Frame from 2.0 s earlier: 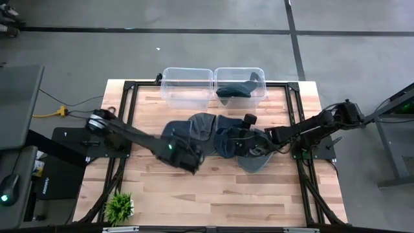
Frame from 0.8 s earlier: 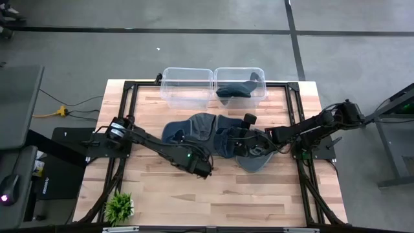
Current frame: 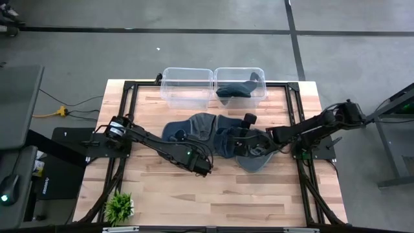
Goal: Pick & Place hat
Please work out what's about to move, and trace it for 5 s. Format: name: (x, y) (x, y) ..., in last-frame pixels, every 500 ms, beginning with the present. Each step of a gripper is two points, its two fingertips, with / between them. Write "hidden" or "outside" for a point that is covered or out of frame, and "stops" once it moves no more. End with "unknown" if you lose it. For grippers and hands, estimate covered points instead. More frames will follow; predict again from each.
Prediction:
dark blue cap: (179, 137) (202, 131) (221, 126) (217, 126) (214, 127) (216, 122) (227, 111) (236, 103) (243, 97) (248, 92) (250, 88)
robot's left gripper: (190, 143)/(190, 143) (197, 133)/(197, 133) (203, 117)/(203, 117) (204, 117)/(204, 117) (206, 124)/(206, 124) (212, 117)/(212, 117) (219, 97)/(219, 97) (222, 92)/(222, 92) (236, 89)/(236, 89) (240, 85)/(240, 85) (240, 79)/(240, 79)
robot's right gripper: (227, 135)/(230, 126) (230, 134)/(233, 124) (240, 132)/(242, 121) (248, 127)/(251, 115) (245, 127)/(246, 115) (239, 130)/(239, 118) (239, 122)/(241, 111) (251, 104)/(258, 95) (247, 119)/(252, 109) (267, 103)/(276, 95) (268, 114)/(277, 104)

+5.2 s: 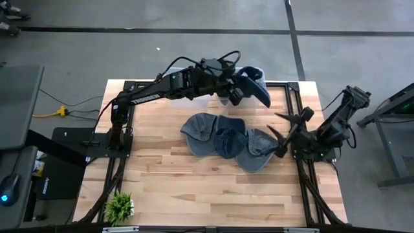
dark blue cap: (250, 85) (255, 89) (256, 93) (248, 98) (240, 103) (242, 97) (244, 95) (245, 92) (247, 91) (248, 91) (246, 98)
robot's left gripper: (243, 76)/(243, 76) (250, 79)/(250, 79) (254, 94)/(254, 94) (252, 102)/(252, 102) (245, 95)/(245, 95) (247, 85)/(247, 85) (248, 84)/(248, 84) (249, 83)/(249, 83) (251, 86)/(251, 86) (250, 87)/(250, 87) (248, 89)/(248, 89)
robot's right gripper: (268, 126)/(275, 115) (260, 135)/(266, 124) (260, 113)/(267, 104) (263, 107)/(272, 98) (265, 105)/(274, 96) (256, 126)/(262, 115) (244, 124)/(252, 114) (242, 119)/(250, 110) (242, 111)/(251, 103) (247, 106)/(257, 99) (250, 107)/(260, 100)

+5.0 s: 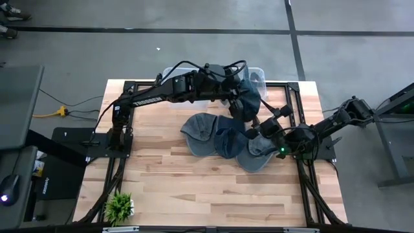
dark blue cap: (246, 98) (245, 99) (246, 100) (246, 101) (252, 105) (258, 110) (257, 102) (252, 85) (250, 74) (246, 70) (242, 71)
robot's left gripper: (248, 89)/(248, 89) (247, 91)/(247, 91) (247, 91)/(247, 91) (247, 91)/(247, 91) (247, 91)/(248, 94) (243, 75)/(246, 86) (219, 85)/(221, 96) (222, 98)/(223, 108) (220, 99)/(222, 108) (210, 107)/(212, 115) (207, 110)/(209, 117)
robot's right gripper: (250, 107)/(260, 100) (251, 104)/(261, 97) (253, 104)/(259, 99) (255, 103)/(256, 102) (254, 104)/(255, 104) (258, 102)/(259, 101) (261, 90)/(263, 89) (258, 72)/(259, 72) (258, 57)/(258, 56) (249, 56)/(250, 55) (242, 59)/(243, 58)

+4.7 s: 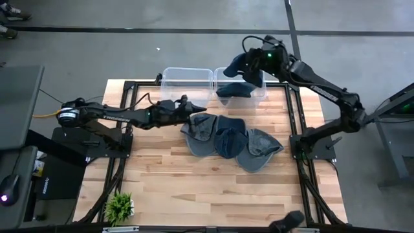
dark blue cap: (245, 69) (240, 72) (236, 74) (236, 77) (236, 80) (236, 83) (233, 81) (233, 77) stops
robot's left gripper: (207, 110)/(209, 117) (207, 111)/(209, 118) (207, 111)/(209, 118) (208, 112)/(209, 119) (208, 112)/(209, 119) (208, 113)/(210, 121) (208, 115)/(209, 122) (207, 117)/(208, 124) (208, 127)/(210, 133) (210, 132)/(214, 137) (214, 134)/(219, 139)
robot's right gripper: (247, 54)/(247, 53) (239, 61)/(239, 60) (234, 60)/(234, 59) (230, 72)/(230, 71) (233, 72)/(234, 71) (233, 76)/(233, 75) (234, 78)/(236, 72) (241, 89)/(243, 81) (243, 115)/(244, 107) (246, 122)/(247, 115) (254, 129)/(256, 121)

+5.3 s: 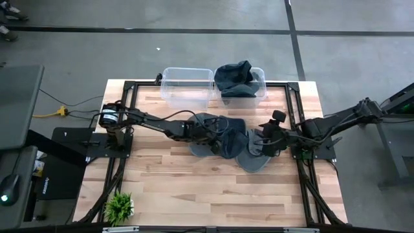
dark blue cap: (231, 137) (231, 137) (231, 137) (229, 135) (227, 135) (224, 137) (222, 138) (220, 138) stops
robot's left gripper: (216, 136)/(221, 140) (214, 137)/(218, 141) (216, 139)/(216, 139) (220, 133)/(220, 133) (218, 131)/(218, 131) (216, 135)/(216, 135) (216, 134)/(216, 134) (214, 134)/(214, 134) (210, 133)/(210, 133) stops
robot's right gripper: (256, 134)/(258, 126) (254, 135)/(257, 127) (254, 135)/(256, 128) (247, 140)/(248, 132) (241, 132)/(241, 123) (239, 131)/(238, 122) (228, 131)/(226, 123) (225, 129)/(222, 119) (222, 132)/(218, 121) (220, 129)/(216, 119) (221, 133)/(216, 122)

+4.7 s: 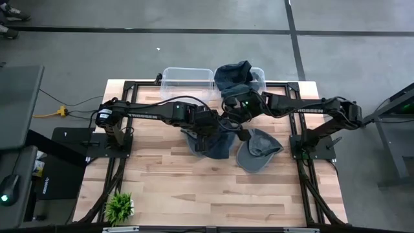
dark blue cap: (217, 137) (218, 138) (219, 138) (221, 137) (223, 132) (225, 126) (229, 122) (236, 120) (235, 113) stops
robot's left gripper: (210, 132)/(210, 132) (211, 130)/(211, 130) (214, 128)/(214, 128) (214, 126)/(214, 126) (214, 126)/(214, 127) (211, 116)/(211, 121) (196, 106)/(198, 113) (205, 110)/(208, 116) (214, 97)/(218, 103) (219, 95)/(222, 103) (222, 99)/(224, 109)
robot's right gripper: (221, 132)/(217, 121) (221, 136)/(216, 126) (221, 139)/(216, 129) (219, 134)/(216, 124) (218, 127)/(218, 126) (221, 123)/(221, 122) (228, 114)/(228, 114) (244, 115)/(244, 114) (248, 110)/(248, 110) stops

